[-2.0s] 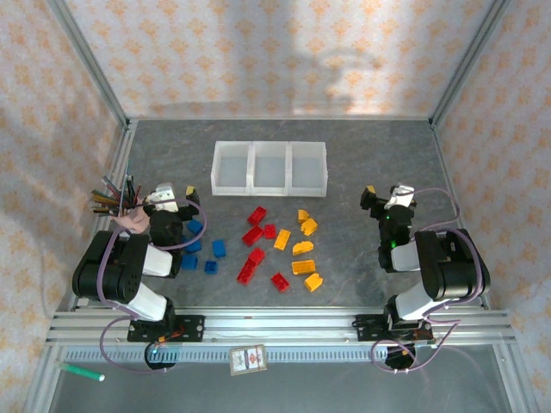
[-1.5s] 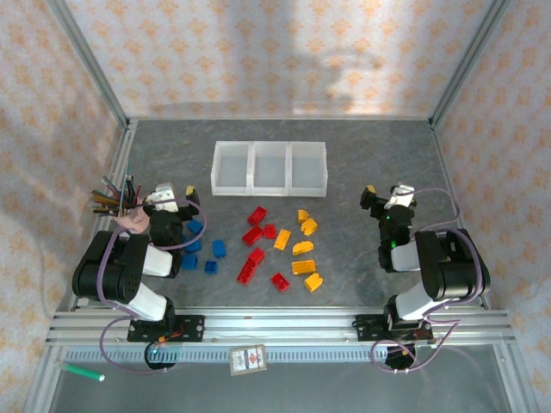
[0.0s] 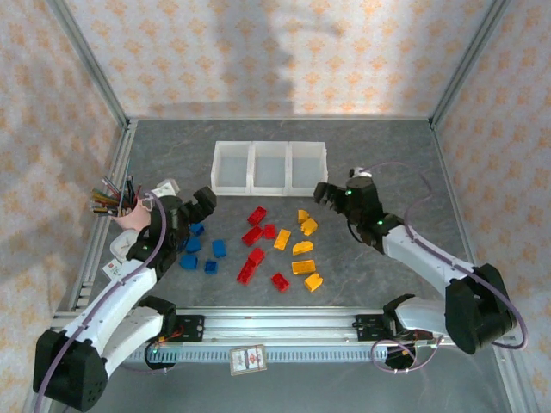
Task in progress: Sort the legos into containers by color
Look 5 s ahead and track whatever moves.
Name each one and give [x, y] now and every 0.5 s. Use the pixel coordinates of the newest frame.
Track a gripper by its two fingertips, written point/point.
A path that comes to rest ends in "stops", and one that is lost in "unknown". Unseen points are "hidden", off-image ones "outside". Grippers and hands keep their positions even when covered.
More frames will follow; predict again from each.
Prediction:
red lego brick: [257, 216] [257, 216] [257, 216] hidden hidden hidden hidden [238, 171] stops
robot's left gripper: [182, 204]/[207, 190] [220, 212]/[245, 207] [244, 210]/[266, 212] [250, 215]/[266, 218] [252, 212]/[261, 213] [237, 183]/[245, 182] [224, 154]/[232, 152] [223, 158]/[238, 154] [233, 187]/[252, 186] [235, 225]/[260, 230] [237, 230]/[260, 236]
robot's right gripper: [322, 187]/[349, 195] [289, 216]/[316, 217] [290, 214]/[318, 215] [292, 214]/[320, 215] [293, 213]/[321, 215] [284, 202]/[311, 204] [273, 192]/[300, 194] [278, 189]/[305, 191] [285, 205]/[311, 206] [286, 223]/[313, 226] [287, 221]/[313, 224]

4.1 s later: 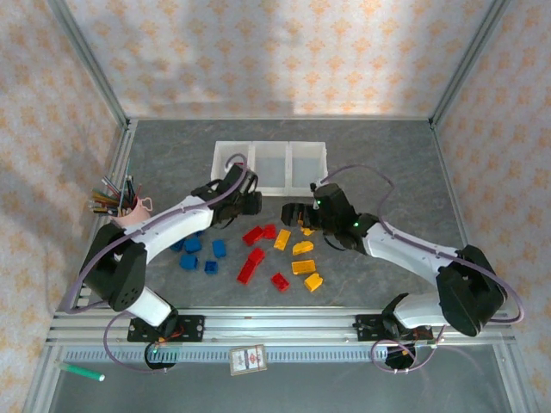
long red lego brick: [252, 236] hidden hidden [248, 236] [243, 222] [238, 191] [234, 174] stops
robot's left gripper: [234, 199]/[254, 199] [236, 226]/[261, 231] [237, 230]/[259, 236] [240, 228]/[251, 230] [234, 209]/[242, 209] [223, 159]/[230, 157] [223, 160]/[238, 157] [231, 173]/[251, 171] [247, 215]/[270, 212] [255, 225]/[275, 224] [259, 229]/[270, 229]
robot's right gripper: [286, 211]/[312, 213] [287, 223]/[313, 226] [287, 221]/[313, 224] [287, 222]/[313, 225] [283, 209]/[309, 213] [283, 193]/[310, 197] [286, 190]/[313, 194] [290, 196]/[317, 200] [298, 219]/[325, 221] stops

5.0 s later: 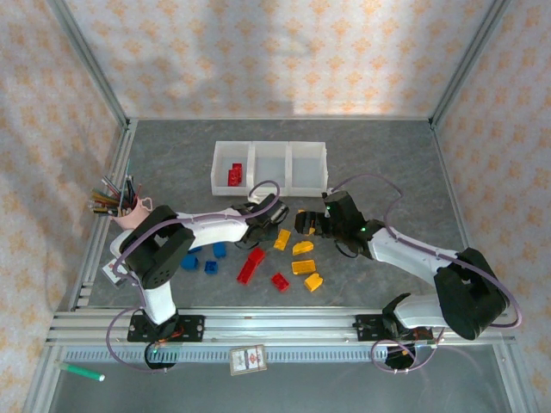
robot's left gripper: [259, 229]/[269, 229] [254, 215]/[262, 214] [223, 163]/[231, 161] [224, 155]/[236, 152] [218, 157]/[235, 154] [227, 209]/[248, 208] [239, 244]/[262, 247] [246, 249]/[266, 253] [252, 247]/[265, 249] [245, 229]/[256, 230] [219, 161]/[229, 158]
robot's right gripper: [300, 221]/[327, 222] [295, 211]/[321, 213] [280, 198]/[306, 201] [279, 193]/[305, 195] [281, 196]/[307, 196] [286, 224]/[312, 221] [290, 240]/[315, 237] [291, 240]/[316, 237] [291, 239]/[317, 236] [285, 225]/[310, 222] [271, 202]/[296, 202]

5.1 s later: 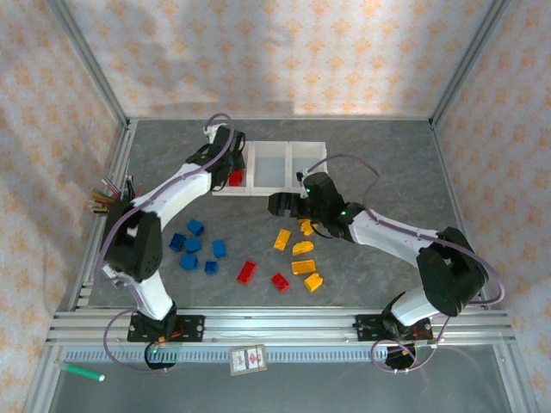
robot's left gripper: [222, 157]/[231, 155] [224, 154]/[237, 151] [220, 152]/[237, 148] [226, 205]/[248, 204] [231, 251]/[255, 253] [235, 270]/[259, 274] [237, 271]/[249, 273] [239, 261]/[248, 262] [214, 187]/[223, 184] [216, 164]/[224, 162] [217, 156]/[232, 153]
robot's right gripper: [272, 201]/[297, 202] [278, 196]/[303, 199] [278, 199]/[304, 199] [275, 227]/[300, 221] [282, 245]/[307, 239] [283, 243]/[307, 236] [282, 241]/[306, 235] [276, 230]/[301, 225] [272, 206]/[297, 204] [276, 200]/[302, 200] [274, 196]/[300, 196]

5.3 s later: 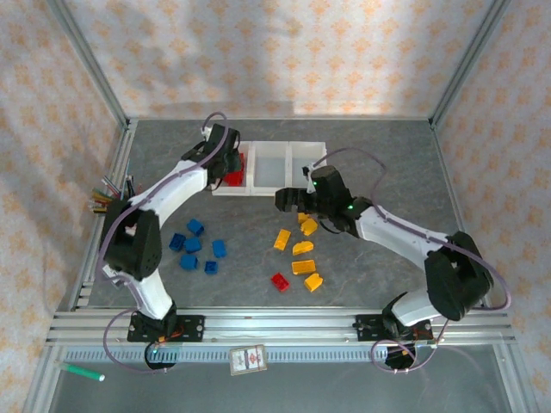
red lego brick: [280, 282] [280, 282] [280, 282] [280, 282] [279, 283] [279, 283] hidden hidden [235, 166] stops
robot's left gripper: [216, 162]/[232, 159] [237, 219]/[258, 217] [259, 268]/[283, 265] [268, 279]/[293, 275] [272, 279]/[287, 276] [273, 271]/[282, 270] [232, 204]/[240, 201] [221, 161]/[229, 158] [220, 158]/[236, 154] [211, 172]/[233, 166] [211, 205]/[239, 199]
robot's right gripper: [279, 197]/[305, 197] [297, 224]/[324, 224] [304, 236]/[331, 238] [305, 238]/[330, 240] [304, 238]/[329, 240] [301, 236]/[326, 236] [286, 211]/[311, 211] [276, 198]/[301, 199] [273, 191]/[299, 192] [271, 202]/[299, 202] [268, 223]/[292, 221]

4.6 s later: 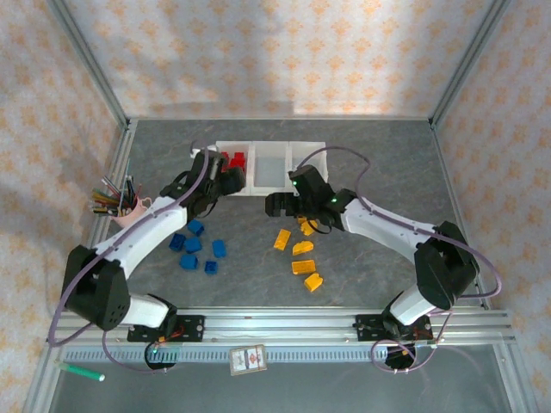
long yellow lego brick: [282, 239] [282, 239] [282, 239] [282, 239] [280, 240] [277, 240] [274, 210] hidden [269, 173] stops
robot's left gripper: [212, 180]/[236, 174] [210, 206]/[239, 200] [209, 211]/[237, 202] [204, 210]/[231, 200] [204, 216]/[230, 204] [205, 217]/[230, 205] [202, 208]/[228, 196] [203, 197]/[228, 183] [203, 192]/[229, 178] [207, 193]/[233, 181] [225, 211]/[251, 202]
robot's right gripper: [270, 205]/[299, 204] [267, 226]/[291, 224] [268, 235]/[292, 232] [252, 231]/[275, 228] [265, 236]/[285, 231] [269, 237]/[278, 234] [269, 206]/[275, 205] [261, 163]/[268, 162] [258, 162]/[273, 161] [275, 177]/[293, 175] [291, 207]/[310, 205]

